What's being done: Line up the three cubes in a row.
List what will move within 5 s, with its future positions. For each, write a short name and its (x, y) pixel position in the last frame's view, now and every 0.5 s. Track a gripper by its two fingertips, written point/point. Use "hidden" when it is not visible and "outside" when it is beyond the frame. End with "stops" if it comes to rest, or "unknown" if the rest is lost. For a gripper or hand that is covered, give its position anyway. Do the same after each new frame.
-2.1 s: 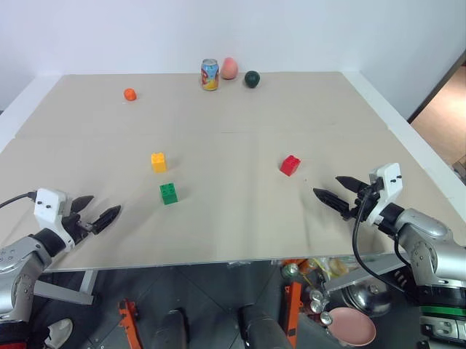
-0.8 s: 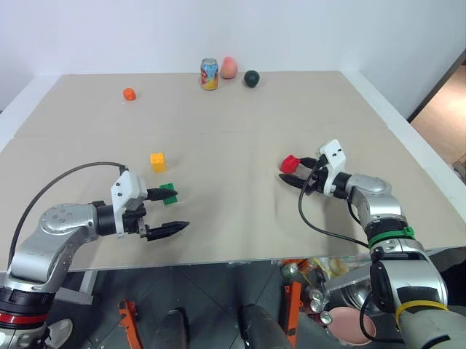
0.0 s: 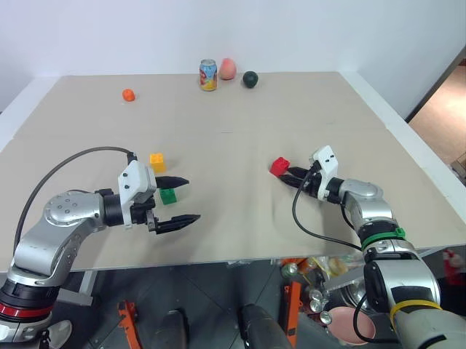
red cube: (280, 167) (267, 174) (254, 187) (253, 191) (250, 192) (250, 192) (251, 192) (253, 192) stops
green cube: (168, 193) (168, 193) (168, 193) (167, 194) (165, 194) (165, 194) (165, 194) (168, 193) (169, 193) (169, 192) (184, 193)
left gripper: (189, 181)/(201, 216) (183, 175)/(195, 209) (176, 180)/(182, 216) (168, 185)/(176, 222) (166, 185)/(175, 222) (150, 182)/(163, 215) (120, 187)/(139, 210) (135, 191)/(149, 214) (154, 185)/(166, 206) (163, 186)/(174, 201) (180, 189)/(188, 201)
right gripper: (286, 169)/(277, 176) (275, 174)/(269, 184) (261, 182)/(260, 196) (260, 186)/(258, 200) (259, 184)/(259, 201) (269, 171)/(270, 196) (267, 156)/(263, 182) (253, 178)/(248, 206) (256, 179)/(249, 208) (257, 178)/(249, 207) (272, 187)/(263, 213)

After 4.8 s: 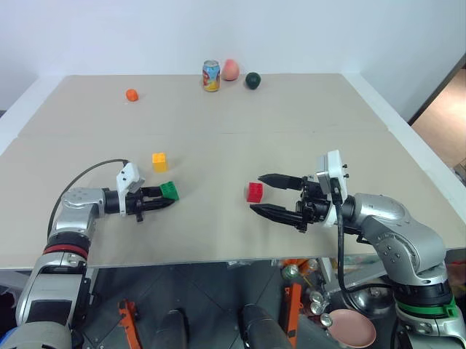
green cube: (170, 192) (205, 194) (221, 191) (223, 191) stops
left gripper: (166, 190)/(175, 201) (202, 189)/(209, 203) (217, 186)/(221, 201) (219, 184)/(222, 202) (220, 181)/(223, 204) (219, 182)/(221, 207) (174, 175)/(186, 197) (133, 172)/(157, 185) (143, 163)/(167, 175) (155, 163)/(183, 173) (162, 160)/(184, 167)
right gripper: (258, 177)/(250, 206) (293, 201)/(283, 224) (309, 214)/(295, 236) (310, 211)/(295, 233) (311, 209)/(296, 231) (312, 205)/(296, 227) (296, 168)/(278, 187) (278, 147)/(259, 163) (277, 148)/(258, 164) (281, 147)/(262, 163) (284, 150)/(264, 165)

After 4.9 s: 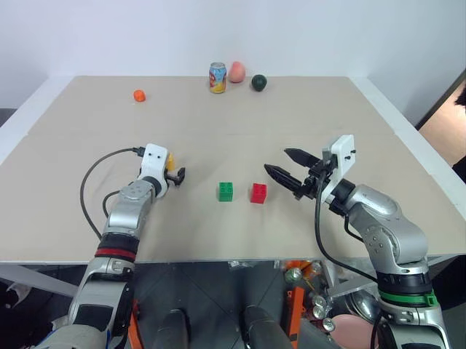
yellow cube: (167, 161) (173, 162) (177, 149) (186, 170) (199, 193) (198, 192) (194, 191) (197, 193) (197, 194) (193, 195) (192, 195)
left gripper: (160, 159)/(184, 167) (167, 161)/(183, 167) (171, 149)/(185, 155) (180, 168)/(192, 179) (194, 188)/(202, 202) (194, 188)/(201, 202) (190, 187)/(197, 201) (192, 188)/(201, 203) (193, 186)/(199, 206) (176, 186)/(180, 212) (149, 184)/(162, 207)
right gripper: (284, 150)/(264, 165) (284, 151)/(264, 166) (289, 163)/(273, 180) (298, 172)/(284, 191) (306, 176)/(291, 195) (314, 179)/(298, 199) (318, 180)/(301, 198) (327, 180)/(309, 199) (330, 177)/(312, 197) (323, 167)/(305, 187) (323, 161)/(301, 173)

